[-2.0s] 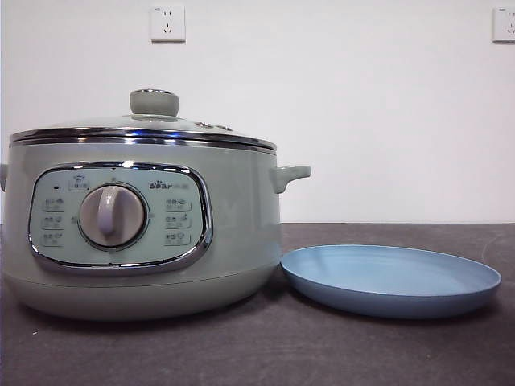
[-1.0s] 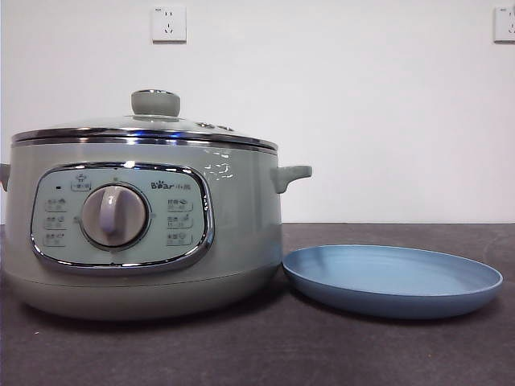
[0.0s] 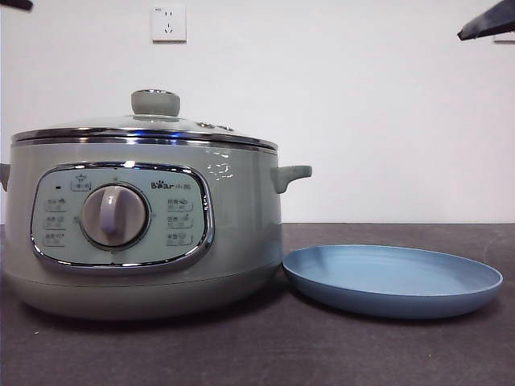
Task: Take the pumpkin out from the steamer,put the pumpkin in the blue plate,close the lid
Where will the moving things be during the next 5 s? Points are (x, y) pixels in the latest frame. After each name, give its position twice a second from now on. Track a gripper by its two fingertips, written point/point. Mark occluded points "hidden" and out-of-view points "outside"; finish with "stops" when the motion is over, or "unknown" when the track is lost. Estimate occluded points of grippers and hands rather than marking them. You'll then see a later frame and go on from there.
glass steamer lid with knob: (145, 127) (145, 127) (145, 127) (145, 127) (141, 115) (119, 42) hidden hidden hidden hidden hidden
left gripper: (31, 9)/(33, 3) (106, 44)/(150, 17) (137, 112)/(187, 94) (136, 120)/(181, 115) (140, 114)/(180, 113) outside outside outside outside outside outside
right gripper: (458, 34)/(461, 39) (458, 36)/(461, 42) (459, 38)/(462, 43) (459, 38)/(462, 44) (452, 36)/(456, 41) (413, 17)/(417, 22) (329, 16)/(332, 21) (154, 54)/(217, 80) (115, 166)/(181, 173) (122, 143)/(191, 144) outside

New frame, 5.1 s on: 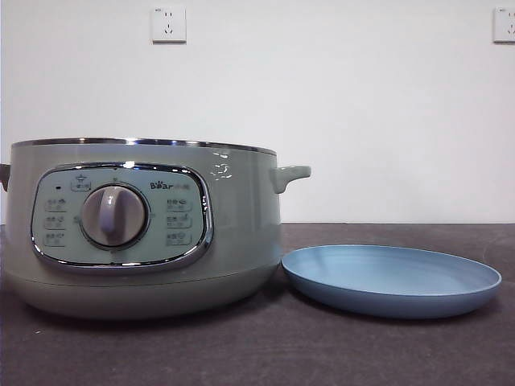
glass steamer lid with knob: hidden hidden hidden hidden hidden (115, 85) (144, 116) (146, 126) stops
small orange pumpkin: hidden (438, 95) (387, 213) (397, 258) (402, 259) stops
left gripper: outside outside outside outside outside (108, 61)/(152, 63) (141, 101)/(181, 99) (141, 112)/(181, 110) (138, 114)/(179, 113) (126, 89)/(173, 82) (91, 48)/(125, 36)
right gripper: outside (382, 115)/(467, 106) (340, 228)/(417, 216) (348, 274)/(430, 262) (354, 209)/(440, 210) (365, 73)/(443, 95) (380, 49)/(459, 71) (382, 51)/(462, 71) (382, 51)/(463, 72) (385, 48)/(466, 69) (414, 38)/(466, 54)

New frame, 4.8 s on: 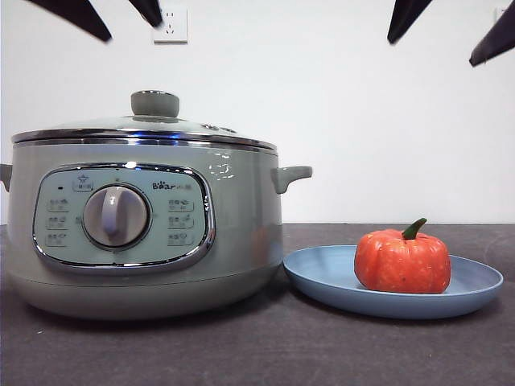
left gripper: (109, 41)/(159, 26) (63, 59)/(67, 52) (49, 72)/(54, 64) (40, 74)/(46, 65) outside outside outside outside outside outside outside
right gripper: (391, 43)/(472, 65) (452, 28)/(456, 36) (461, 41)/(466, 51) (463, 43)/(467, 53) (462, 43)/(467, 53) (462, 43)/(467, 53) (463, 44)/(467, 53) (463, 46)/(468, 56) (468, 56)/(473, 66) outside outside

